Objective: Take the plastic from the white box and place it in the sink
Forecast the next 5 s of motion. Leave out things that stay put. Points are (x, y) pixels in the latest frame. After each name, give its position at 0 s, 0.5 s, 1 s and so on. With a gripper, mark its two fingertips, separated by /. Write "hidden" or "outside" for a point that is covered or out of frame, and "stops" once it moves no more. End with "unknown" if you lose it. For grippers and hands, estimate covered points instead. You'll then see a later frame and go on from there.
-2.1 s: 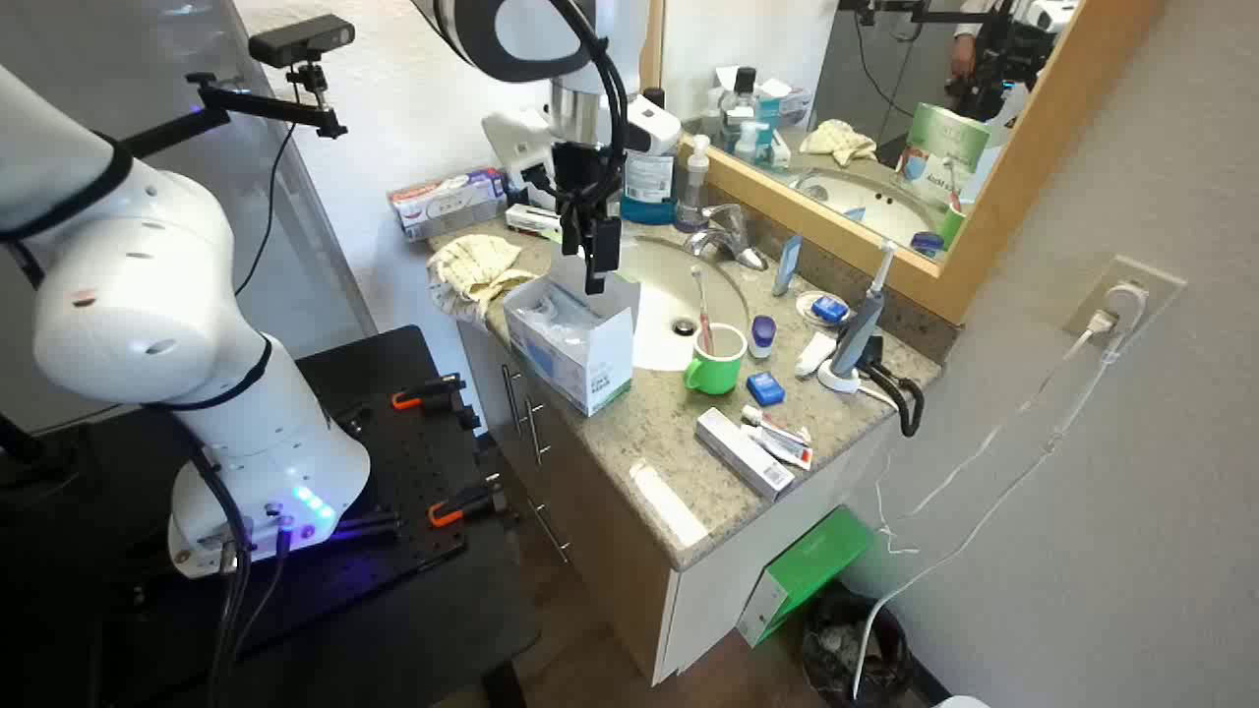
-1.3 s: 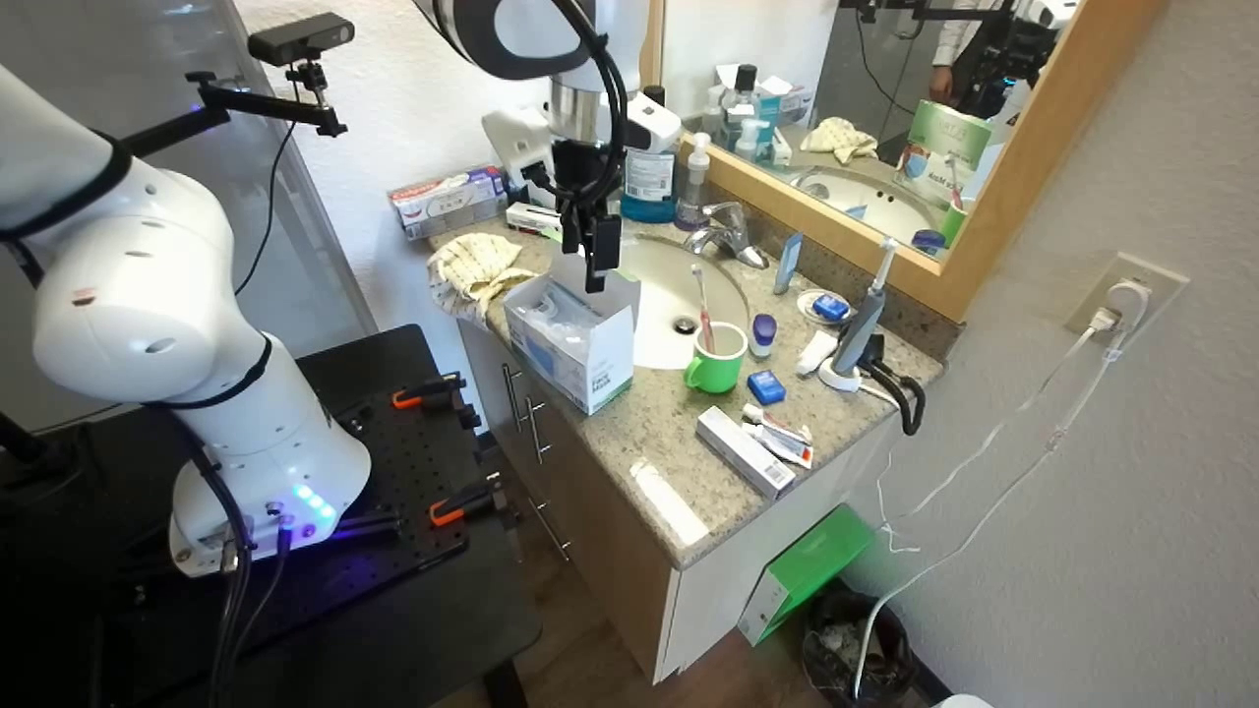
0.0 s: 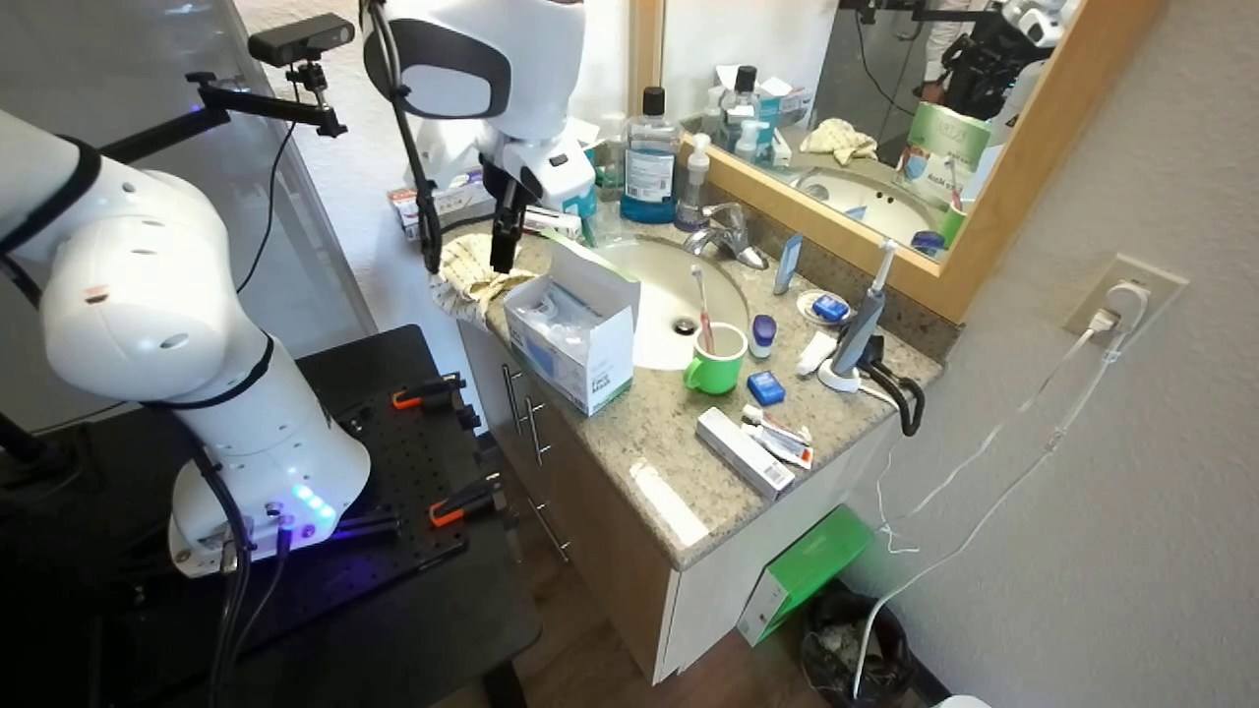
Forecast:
gripper: (504, 270)/(513, 220) (500, 270)/(524, 222) (500, 276)/(534, 236) (503, 276)/(537, 241) (505, 286)/(538, 253) (515, 293)/(542, 263) (523, 303)/(542, 279) (531, 312)/(548, 290) (555, 310)/(566, 290) stops

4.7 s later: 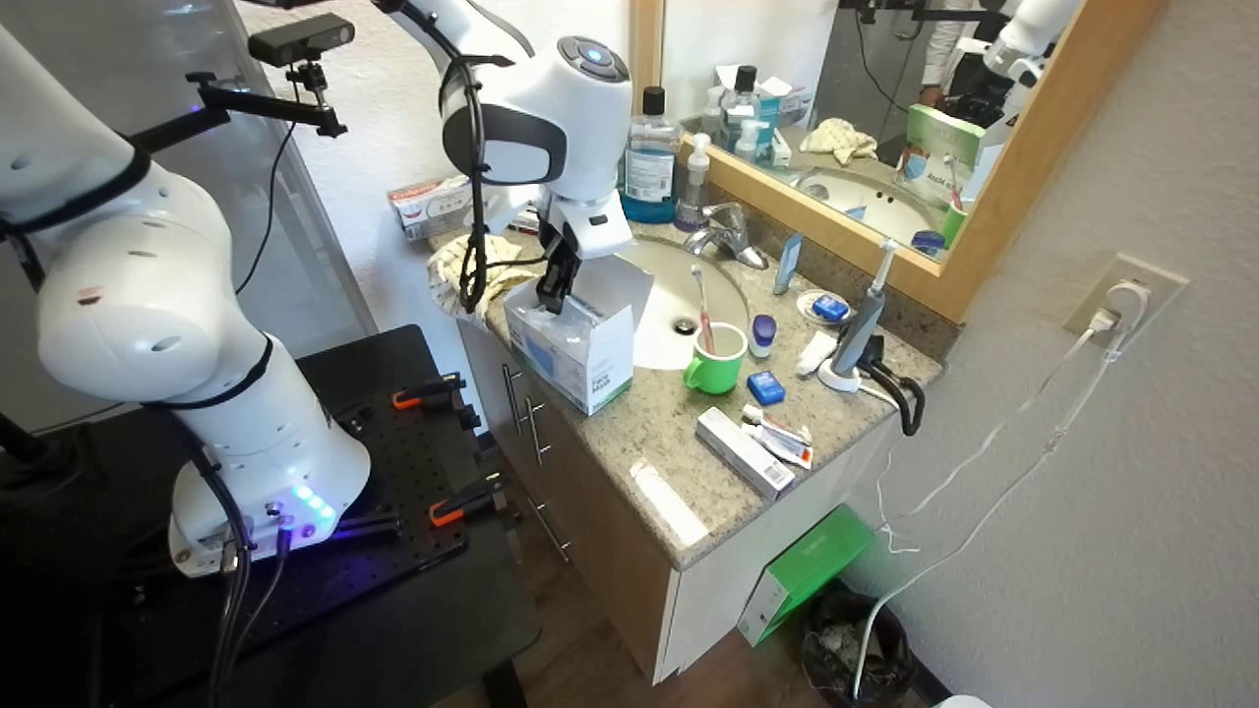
clear plastic bag: (561, 319) (561, 319) (561, 320) (561, 321) (561, 321) (561, 321) (560, 319) (557, 313) (554, 299) (554, 273) (553, 248)
gripper: (556, 312)/(565, 293) (552, 322)/(562, 301) (552, 318)/(556, 310) (549, 322)/(555, 310) (547, 325)/(554, 312) (550, 318)/(550, 318) (553, 309)/(553, 309) (555, 291)/(555, 290) (552, 273)/(552, 273) (552, 237)/(552, 237) (557, 180)/(558, 179)

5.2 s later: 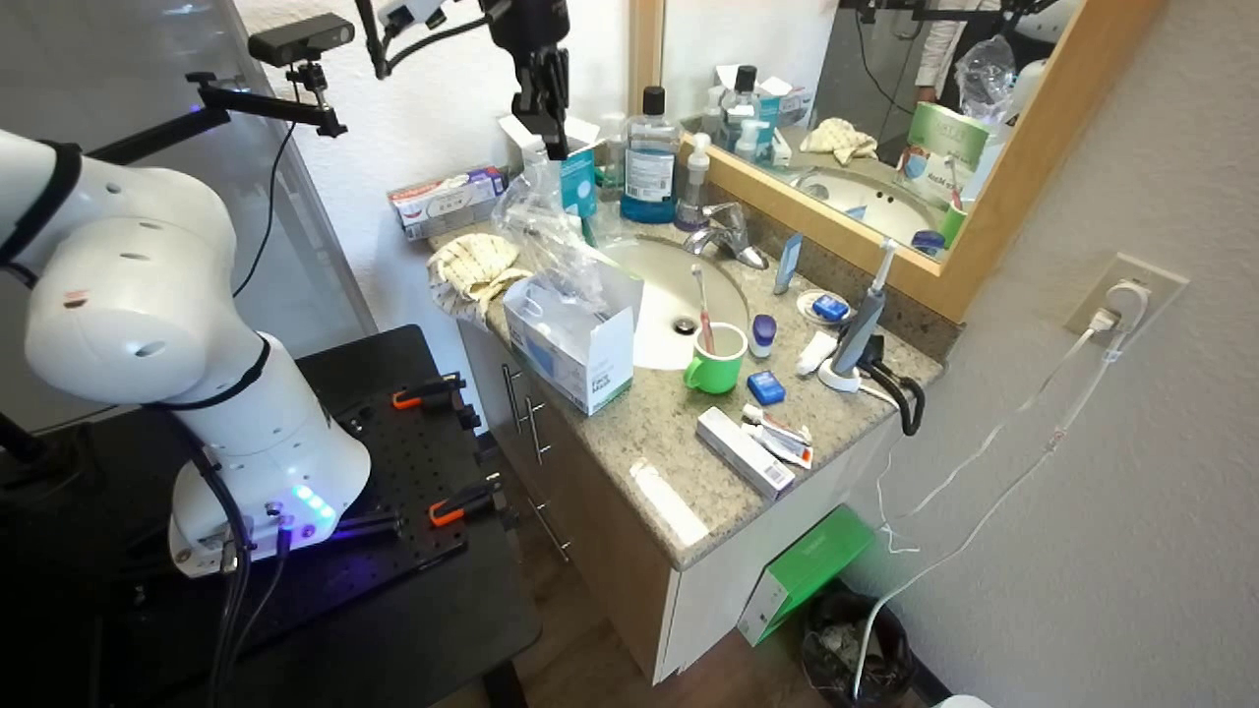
clear plastic bag: (553, 238) (557, 174) (562, 121) (568, 129) (567, 160) (560, 182) (575, 199) (596, 215) (601, 227) (609, 260) (612, 275)
gripper: (561, 158)/(561, 157) (563, 81)/(563, 80) (568, 20)/(568, 20) (576, 40)/(575, 39) (571, 89)/(571, 89) (571, 119)/(570, 119) (594, 144)/(594, 144) (611, 162)/(610, 162) (616, 185)/(615, 185) (629, 192)/(624, 186) (643, 192)/(626, 172)

